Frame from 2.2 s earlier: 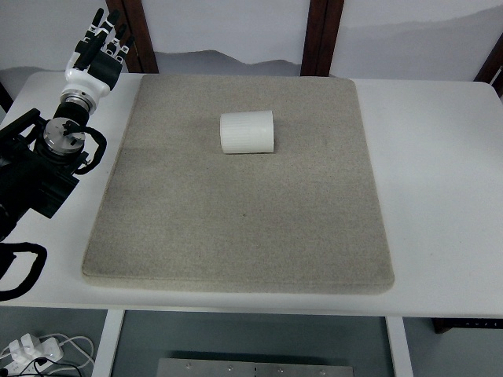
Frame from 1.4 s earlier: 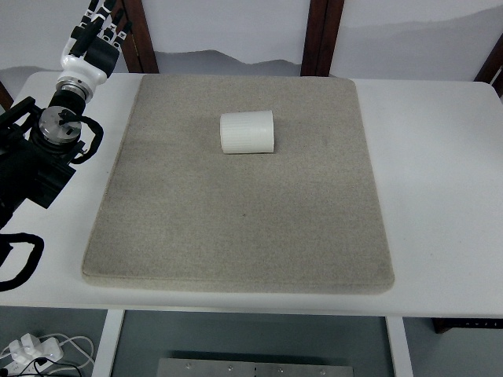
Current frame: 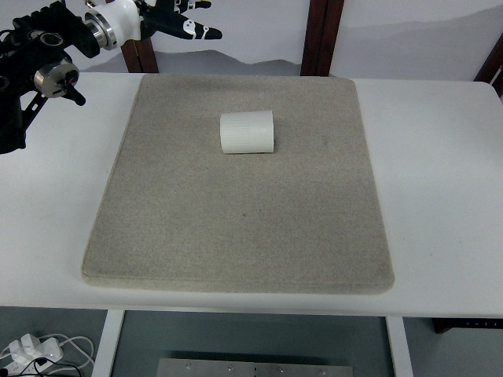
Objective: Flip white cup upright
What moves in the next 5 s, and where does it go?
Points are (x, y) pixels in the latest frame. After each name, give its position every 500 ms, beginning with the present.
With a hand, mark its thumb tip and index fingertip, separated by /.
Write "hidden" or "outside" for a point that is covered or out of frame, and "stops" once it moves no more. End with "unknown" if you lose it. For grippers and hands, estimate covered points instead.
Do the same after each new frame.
white cup: (247, 132) (247, 132) (247, 132) (247, 132) (246, 132) (246, 134) (245, 135) (253, 110) (250, 84) (240, 65) (227, 72)
black and white robot hand: (221, 35)/(200, 0) (218, 100)/(237, 45) (224, 130)/(251, 78) (237, 142)/(262, 93) (246, 151)/(269, 104) (249, 156)/(271, 113) (250, 152)/(270, 114) (259, 127)/(275, 85) (252, 98)/(258, 53) (238, 75)/(234, 28) (224, 81)/(214, 39)

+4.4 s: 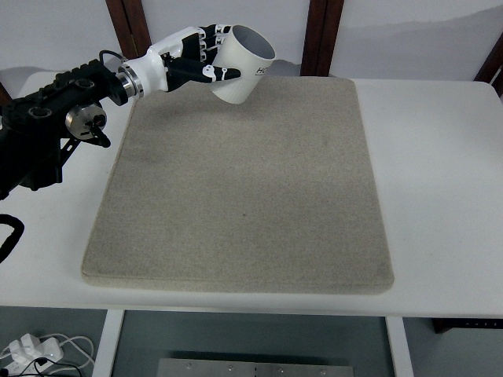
white cup: (242, 64) (229, 71) (216, 78) (217, 88) (222, 100) (227, 112) (226, 110) (223, 111) (211, 134) stops
black and white robot hand: (240, 74)/(237, 27) (226, 80)/(218, 38) (213, 86)/(198, 49) (214, 97)/(199, 60) (219, 108)/(207, 70) (225, 120)/(215, 81) (224, 119)/(214, 80) (224, 116)/(214, 74) (220, 101)/(210, 53) (190, 39)/(174, 0) (130, 0)/(106, 0)

